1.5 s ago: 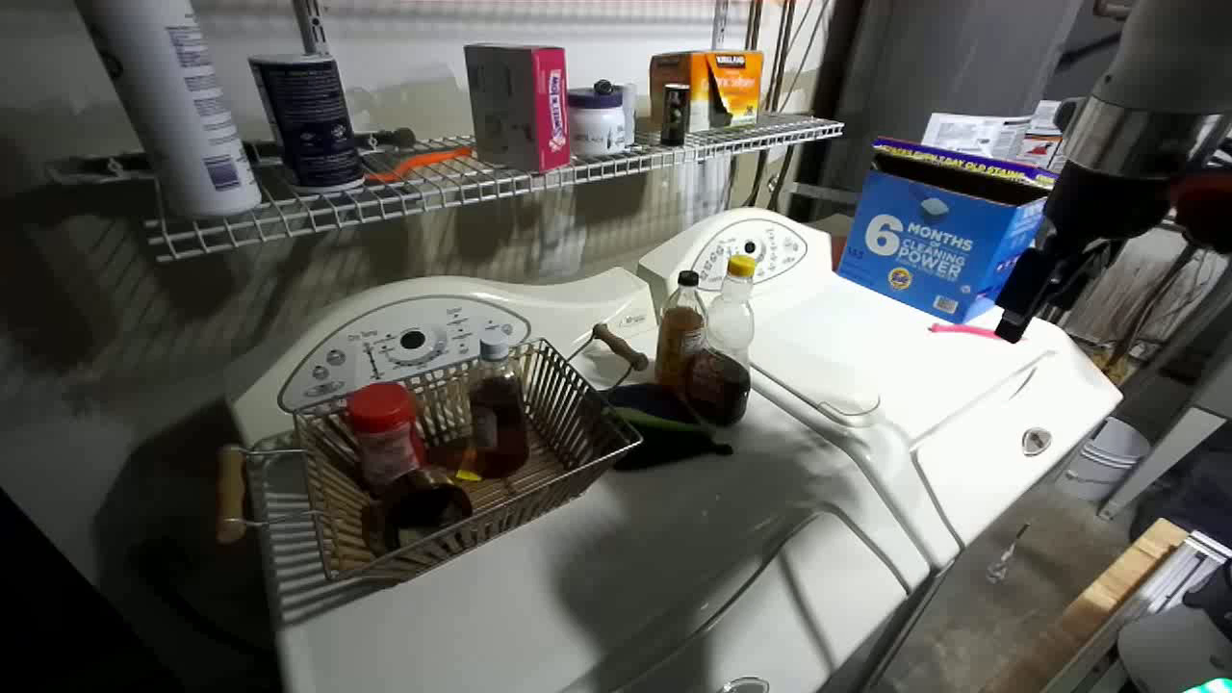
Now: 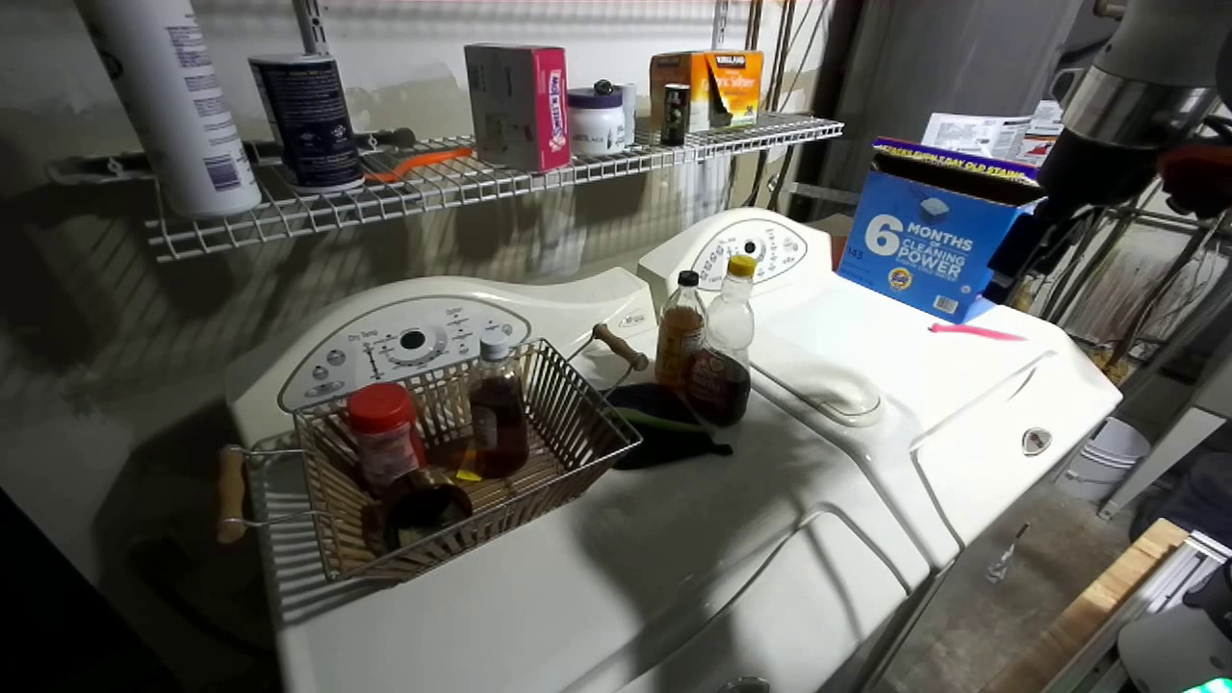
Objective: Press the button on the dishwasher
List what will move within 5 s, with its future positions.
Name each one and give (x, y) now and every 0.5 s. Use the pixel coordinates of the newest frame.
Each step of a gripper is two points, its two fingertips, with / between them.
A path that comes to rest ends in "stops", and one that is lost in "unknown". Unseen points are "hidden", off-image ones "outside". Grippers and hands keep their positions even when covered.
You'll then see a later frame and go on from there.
gripper: (1037, 268)/(993, 295) (971, 224)/(941, 243) (913, 229)/(882, 242) (862, 226)/(829, 228) (844, 234)/(819, 235) (824, 238)/(816, 239) (809, 237)/(809, 237) (809, 236)/(809, 236) (803, 238)/(803, 238) (798, 243)/(798, 243) (788, 248)/(788, 248)

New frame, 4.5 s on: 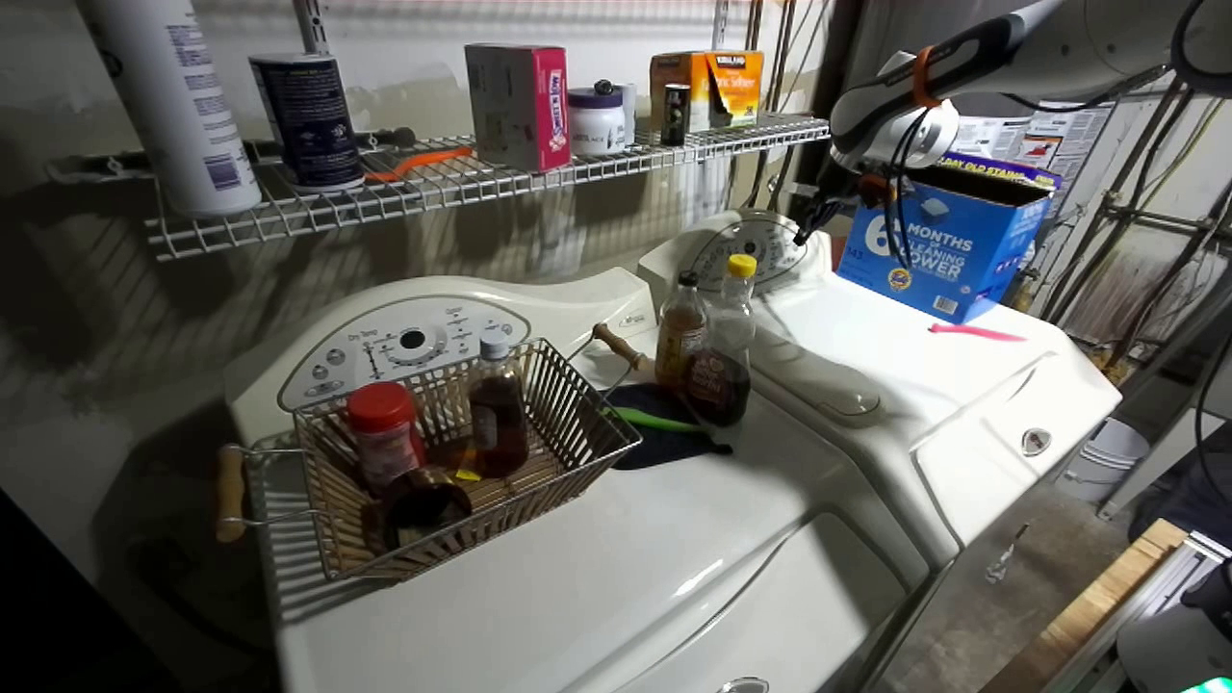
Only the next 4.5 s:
gripper: (799, 243)/(799, 243) (789, 248)/(789, 248) (785, 249)/(784, 249) (782, 248)/(782, 248) (780, 250)/(780, 250) (780, 250)/(780, 251) (779, 251)/(779, 251) (779, 253)/(778, 253) (795, 264)/(781, 267) (830, 241)/(800, 248)

